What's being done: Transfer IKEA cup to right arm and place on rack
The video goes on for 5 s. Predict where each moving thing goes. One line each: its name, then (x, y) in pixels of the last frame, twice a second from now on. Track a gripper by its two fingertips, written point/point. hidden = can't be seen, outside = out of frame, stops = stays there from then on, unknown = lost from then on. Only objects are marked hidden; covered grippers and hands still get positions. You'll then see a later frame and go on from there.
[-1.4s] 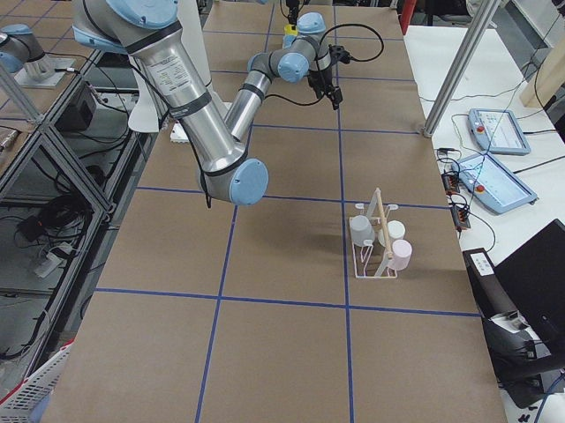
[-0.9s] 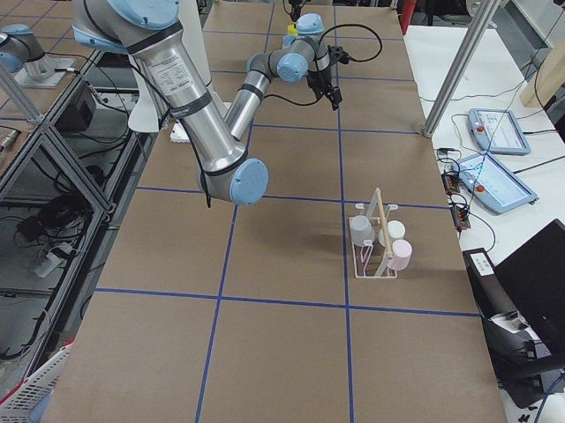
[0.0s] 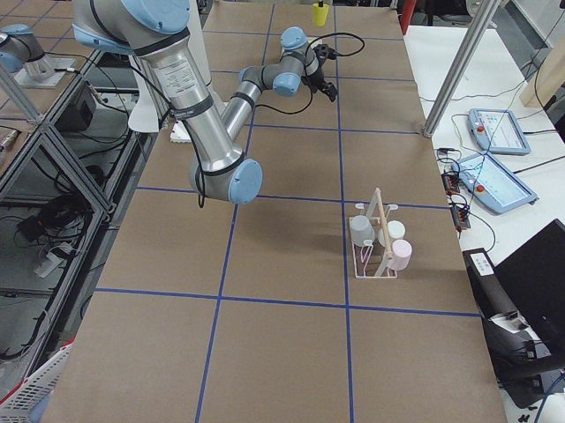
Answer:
yellow cup: (320, 14) (319, 19) (317, 25) (316, 31) (316, 43) (315, 48) stops
robot's left gripper: (323, 7)/(323, 7) (322, 4)/(322, 4) (317, 11)/(317, 11) (315, 28)/(316, 28) (315, 39)/(315, 39) (314, 43)/(315, 43) (314, 46)/(315, 46) (315, 47)/(315, 47) (316, 48)/(316, 48) (316, 47)/(316, 47) (315, 42)/(320, 41)
robot's right gripper: (315, 92)/(332, 99) (311, 88)/(328, 93) (307, 77)/(325, 81) (304, 68)/(321, 73) (303, 64)/(320, 68) (303, 63)/(320, 67) (303, 62)/(320, 66) (303, 62)/(320, 66) (303, 61)/(320, 64) (305, 59)/(319, 62) (308, 62)/(321, 64)

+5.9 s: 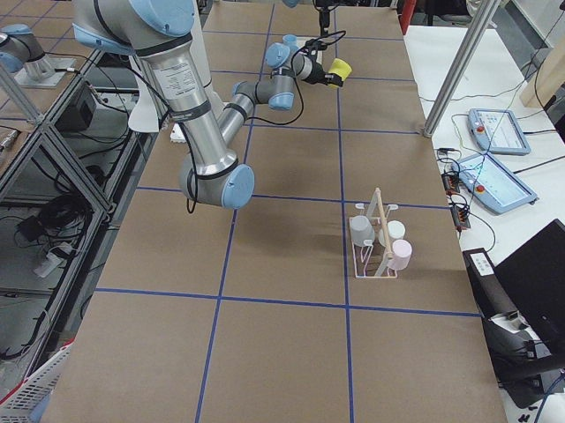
yellow cup: (339, 71) (360, 93) (381, 124) (402, 162) (406, 181) (407, 196) (404, 203) (401, 207) (399, 210) (396, 213) (394, 213)
robot's right gripper: (328, 82)/(341, 84) (355, 113)/(369, 109) (382, 140)/(399, 130) (399, 174)/(417, 161) (404, 199)/(421, 187) (405, 208)/(421, 196) (402, 212)/(418, 200) (398, 215)/(414, 203) (396, 213)/(412, 201) (392, 212)/(409, 199) (390, 209)/(410, 193)

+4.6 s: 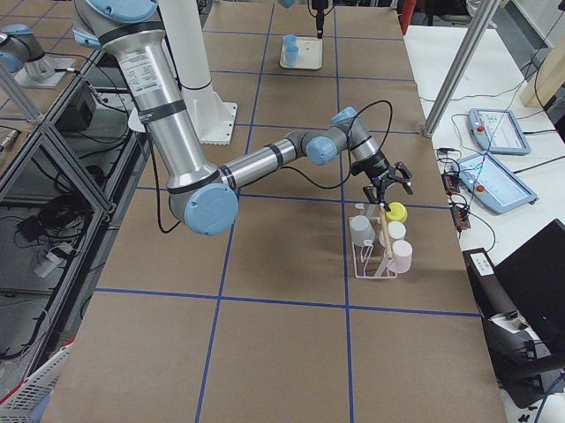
light blue cup: (290, 43) (290, 43) (290, 43) (290, 43) (290, 43) (290, 43) (290, 43) (290, 43) (290, 43) (291, 41) (298, 35)
robot's left gripper: (322, 35)/(320, 39) (321, 35)/(320, 39) (322, 35)/(321, 39) (324, 31)/(322, 36) (320, 18)/(316, 25) (308, 14)/(304, 22) (299, 19)/(295, 26) (295, 29)/(291, 37) (295, 36)/(293, 39) (294, 39)/(294, 39) (300, 27)/(300, 28)
robot's right gripper: (391, 211)/(409, 197) (390, 207)/(411, 190) (392, 189)/(415, 173) (371, 164)/(397, 155) (344, 130)/(363, 135) (325, 110)/(341, 120) (320, 101)/(335, 111) (319, 101)/(335, 111) (319, 102)/(335, 112) (319, 102)/(335, 112) (318, 95)/(334, 104)

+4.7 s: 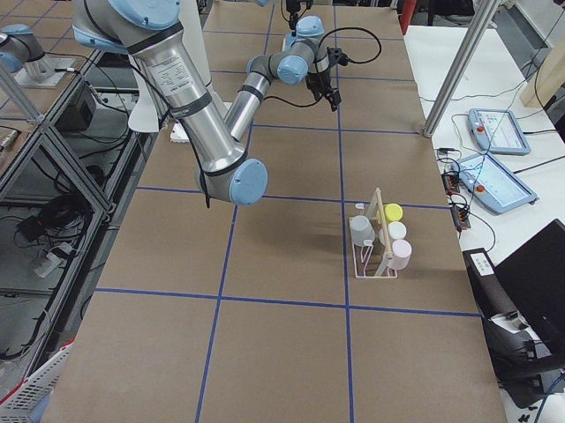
light blue cup: (291, 41) (304, 30) (316, 19) (326, 11) (321, 20) (320, 29) (319, 37) (317, 43) (315, 45) stops
robot's left gripper: (295, 37)/(295, 37) (308, 16)/(308, 16) (322, 4)/(322, 4) (323, 6)/(324, 6) (318, 18)/(318, 18) (317, 27)/(317, 27) (317, 36)/(317, 36) (315, 39)/(315, 39) (313, 39)/(313, 39) (312, 40)/(312, 40) (310, 43)/(310, 43)
robot's right gripper: (318, 100)/(334, 110) (318, 87)/(335, 96) (314, 73)/(332, 81) (309, 71)/(328, 77) (307, 70)/(326, 74) (303, 64)/(322, 67) (301, 60)/(320, 63) stops

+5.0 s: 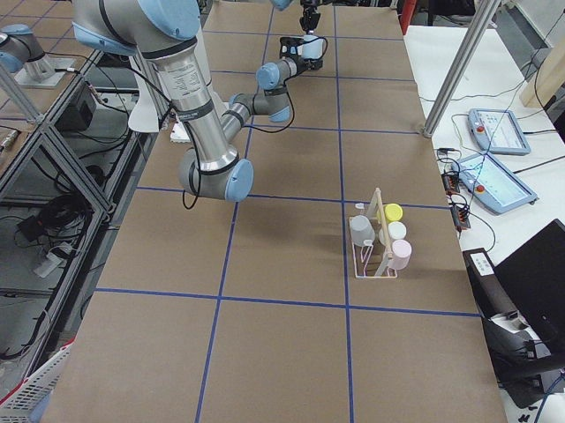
light blue cup: (312, 48) (312, 48) (312, 49) (321, 60) (330, 71) (339, 94) (346, 124) (348, 149) (348, 166) (348, 182) (355, 188)
robot's left gripper: (310, 43)/(310, 43) (310, 43)/(310, 43) (310, 43)/(311, 43) (310, 39)/(317, 36) (315, 36)/(319, 35) (320, 29)/(319, 33) (321, 23)/(318, 29) stops
robot's right gripper: (302, 58)/(321, 60) (305, 58)/(319, 59) (306, 59)/(319, 61) (309, 66)/(322, 67) (320, 80)/(333, 81) (332, 107)/(346, 104) (336, 133)/(353, 126) (340, 161)/(358, 152) (340, 177)/(358, 168) (342, 187)/(359, 178) (350, 191)/(367, 182)

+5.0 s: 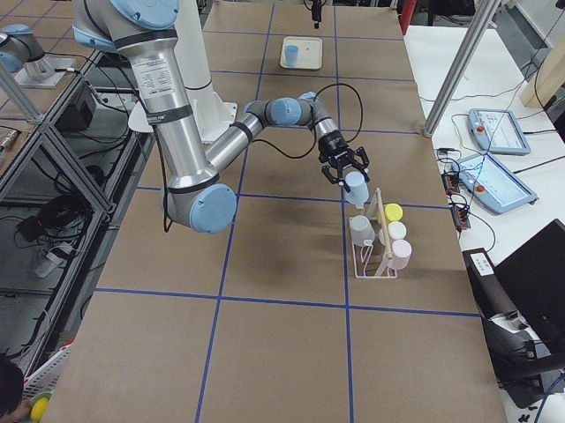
light blue cup: (356, 189) (359, 193) (363, 198) (361, 203) (357, 210) stops
robot's left gripper: (320, 23)/(318, 29) (320, 23)/(318, 29) (320, 23)/(318, 29) (320, 23)/(318, 29) (320, 23)/(318, 29) (320, 23)/(317, 29) (317, 25)/(314, 32) (307, 33)/(303, 41) (298, 40)/(294, 49) (295, 47)/(294, 51) (294, 47)/(294, 47)
robot's right gripper: (350, 192)/(367, 183) (359, 200)/(376, 191) (360, 204)/(376, 195) (357, 206)/(374, 197) (354, 205)/(374, 194) (349, 188)/(371, 176) (331, 164)/(354, 159) (318, 127)/(335, 134) (306, 115)/(321, 125) stops

